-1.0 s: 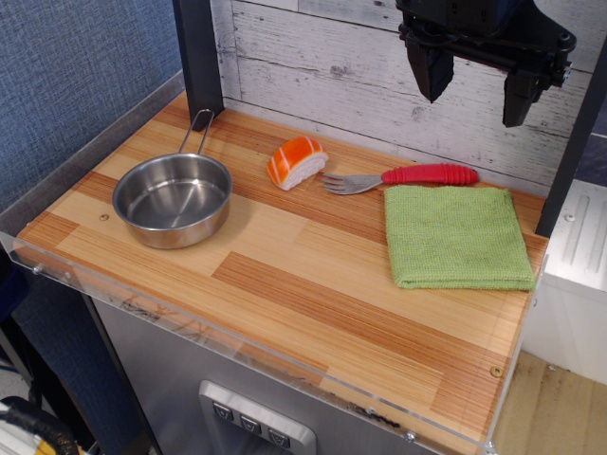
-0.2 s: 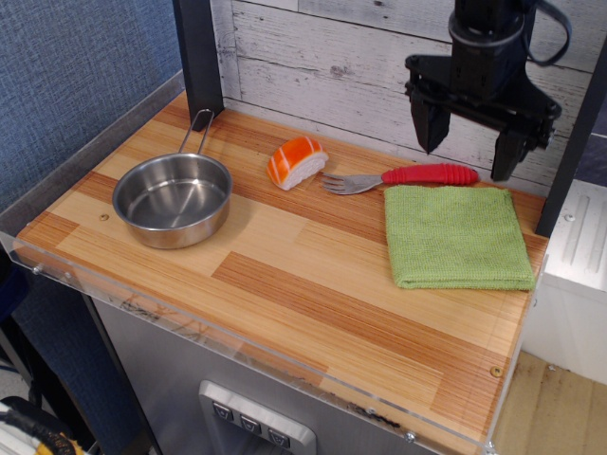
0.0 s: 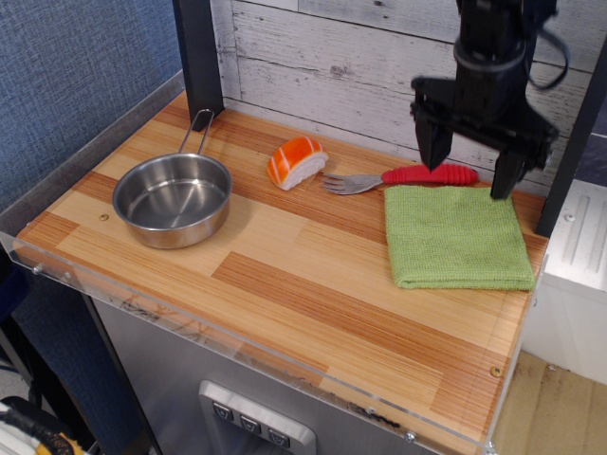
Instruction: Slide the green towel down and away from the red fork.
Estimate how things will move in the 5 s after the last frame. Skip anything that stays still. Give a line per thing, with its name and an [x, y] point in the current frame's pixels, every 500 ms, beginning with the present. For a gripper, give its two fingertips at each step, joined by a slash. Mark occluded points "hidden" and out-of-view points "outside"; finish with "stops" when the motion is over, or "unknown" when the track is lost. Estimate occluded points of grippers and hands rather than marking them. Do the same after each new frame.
green towel: [456, 239] [456, 239] [457, 239] [447, 251] [423, 271] [372, 285] [314, 293] [303, 295] [303, 300] [313, 300] [315, 300]
black robot gripper: [432, 171]/[499, 198] [423, 207]/[485, 238] [419, 229]/[477, 264] [409, 242]/[466, 277] [384, 262]/[441, 300] [332, 276]/[389, 313] [274, 283]/[331, 320] [262, 288]/[320, 326] [264, 291]/[322, 329] [283, 236]/[350, 273] [287, 168]/[365, 206]

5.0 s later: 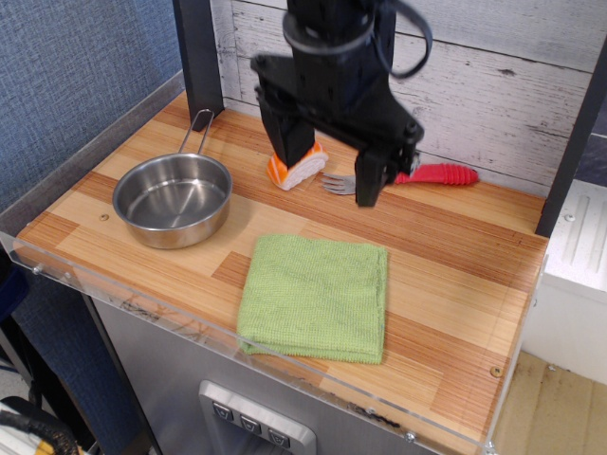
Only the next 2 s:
black robot gripper: [287, 168]/[365, 206] [288, 151]/[369, 190] stops

